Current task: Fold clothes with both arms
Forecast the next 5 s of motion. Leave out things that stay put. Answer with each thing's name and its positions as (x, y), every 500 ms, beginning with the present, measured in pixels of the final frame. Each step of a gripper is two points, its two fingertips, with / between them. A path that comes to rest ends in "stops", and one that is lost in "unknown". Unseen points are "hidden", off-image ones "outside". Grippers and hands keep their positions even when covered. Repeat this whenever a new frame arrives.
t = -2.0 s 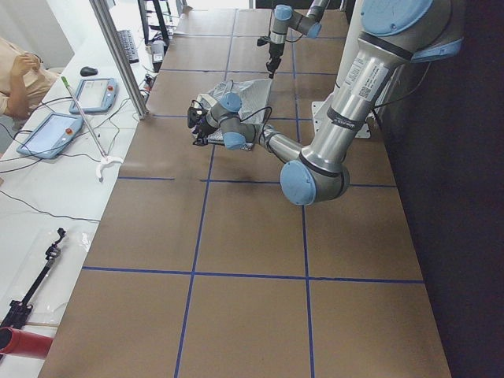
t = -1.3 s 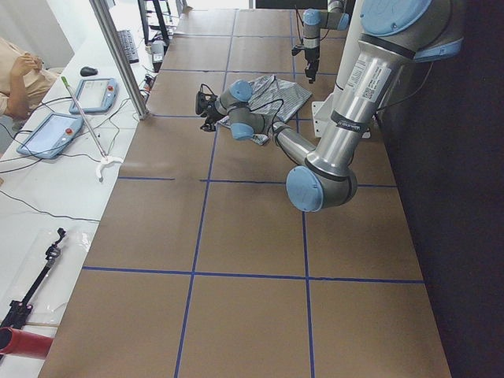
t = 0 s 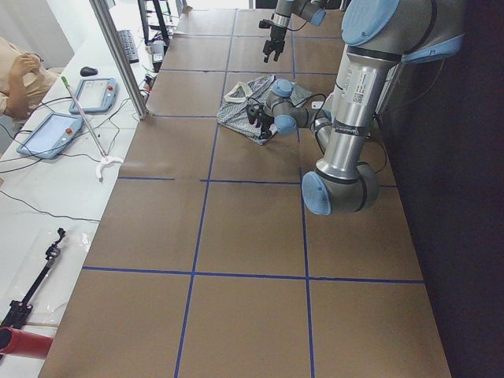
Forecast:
striped shirt with cream collar: (261, 106) (261, 106) (261, 106) (260, 107) (258, 110) (253, 117) (245, 125) (241, 126) (237, 127) stops
robot's left gripper: (260, 139)/(257, 128) (261, 142)/(258, 132) (261, 144)/(259, 135) (260, 141)/(259, 140) (251, 143)/(251, 143) (212, 148)/(212, 148) (184, 144)/(184, 144) (176, 146)/(177, 142) (181, 154)/(182, 145) (185, 155)/(186, 145) (186, 156)/(187, 146)
robot's right gripper: (266, 64)/(275, 63) (266, 64)/(275, 63) (266, 64)/(275, 63) (266, 65)/(275, 64) (264, 67)/(274, 65) (264, 66)/(273, 65) (262, 64)/(271, 63) (259, 65)/(269, 64) (259, 82)/(268, 79) (271, 100)/(275, 91) (275, 111)/(275, 99)

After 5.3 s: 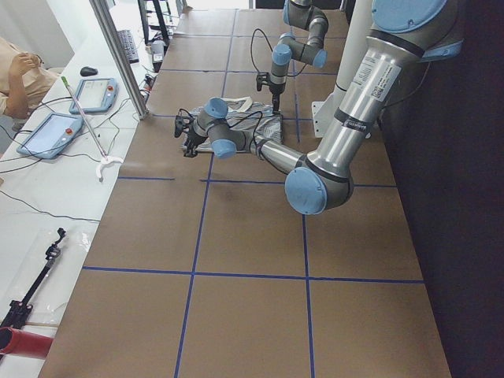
robot's right gripper: (275, 115)/(275, 103) (275, 117)/(274, 105) (276, 115)/(275, 102) (278, 103)/(275, 91) (274, 102)/(272, 90) (268, 112)/(265, 100) (264, 116)/(262, 103) (262, 115)/(260, 103) (259, 111)/(257, 99) (256, 102)/(254, 90) (250, 104)/(248, 92)

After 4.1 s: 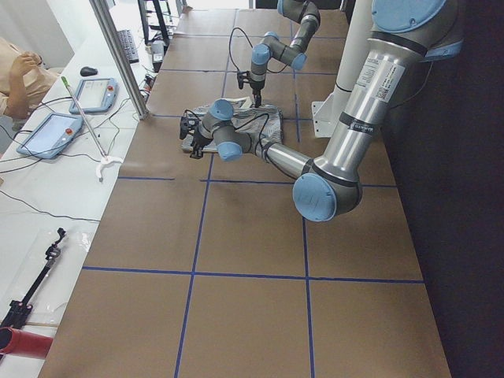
robot's left gripper: (192, 157)/(193, 147) (192, 157)/(193, 147) (192, 156)/(193, 146) (193, 156)/(193, 146) (194, 156)/(194, 145) (194, 155)/(195, 144) (194, 154)/(195, 144) (196, 151)/(196, 140) (202, 149)/(203, 138) stops
robot's right gripper: (258, 109)/(256, 96) (255, 102)/(253, 90) (248, 106)/(246, 94) (243, 116)/(241, 103) (242, 117)/(240, 105) (237, 106)/(234, 94) (229, 95)/(227, 84) (234, 96)/(234, 85) (257, 101)/(262, 92) (264, 102)/(272, 98) (268, 106)/(276, 102)

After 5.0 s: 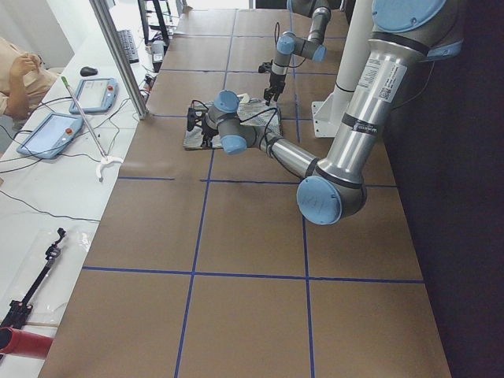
robot's left gripper: (203, 147)/(204, 135) (204, 147)/(205, 136) (205, 148)/(206, 136) (205, 147)/(206, 135) (228, 133)/(226, 121) (266, 135)/(262, 124) (279, 142)/(275, 132) (284, 146)/(280, 136) (284, 146)/(281, 139) (283, 143)/(283, 142) (283, 139)/(283, 138)

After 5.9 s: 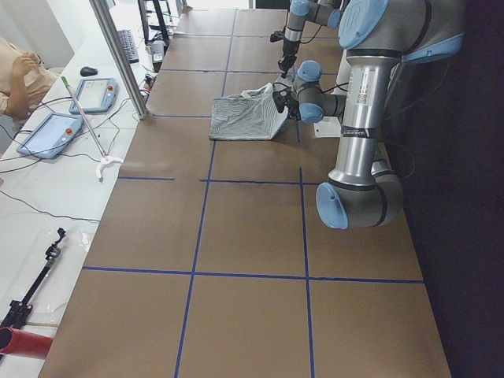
striped shirt with cream collar: (247, 114) (241, 115) (236, 116) stops
robot's left gripper: (290, 118)/(290, 118) (252, 113)/(252, 112) (229, 121)/(229, 121) (205, 135)/(204, 131) (205, 124)/(204, 116) (215, 123)/(214, 118) stops
robot's right gripper: (285, 79)/(285, 79) (255, 79)/(256, 79) (229, 89)/(230, 89) (206, 95)/(215, 91) (203, 91)/(215, 86) (216, 99)/(228, 95) (227, 100)/(239, 96) (232, 101)/(244, 97) (230, 101)/(241, 98) (228, 102)/(239, 99) (229, 103)/(237, 101)

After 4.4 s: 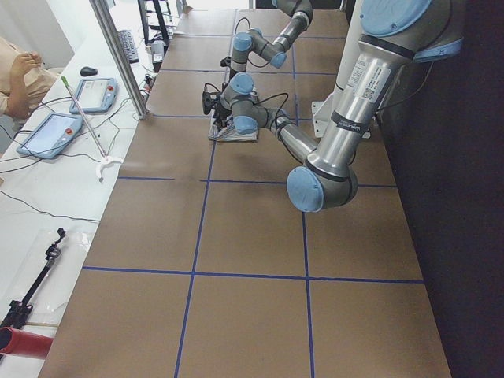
robot's left gripper: (215, 124)/(215, 118) (216, 126)/(215, 120) (216, 126)/(215, 121) (216, 126)/(215, 121) (216, 126)/(215, 121) (220, 124)/(219, 119) (235, 114)/(235, 114) (235, 119)/(235, 119) (231, 120)/(231, 120) (210, 118)/(210, 118) (190, 116)/(190, 116)
robot's right gripper: (229, 101)/(240, 99) (228, 103)/(238, 101) (230, 101)/(230, 101) (221, 96)/(222, 96) (215, 96)/(215, 95) (205, 90)/(215, 86) (197, 72)/(209, 67) (204, 67)/(215, 62) (206, 66)/(217, 62) stops

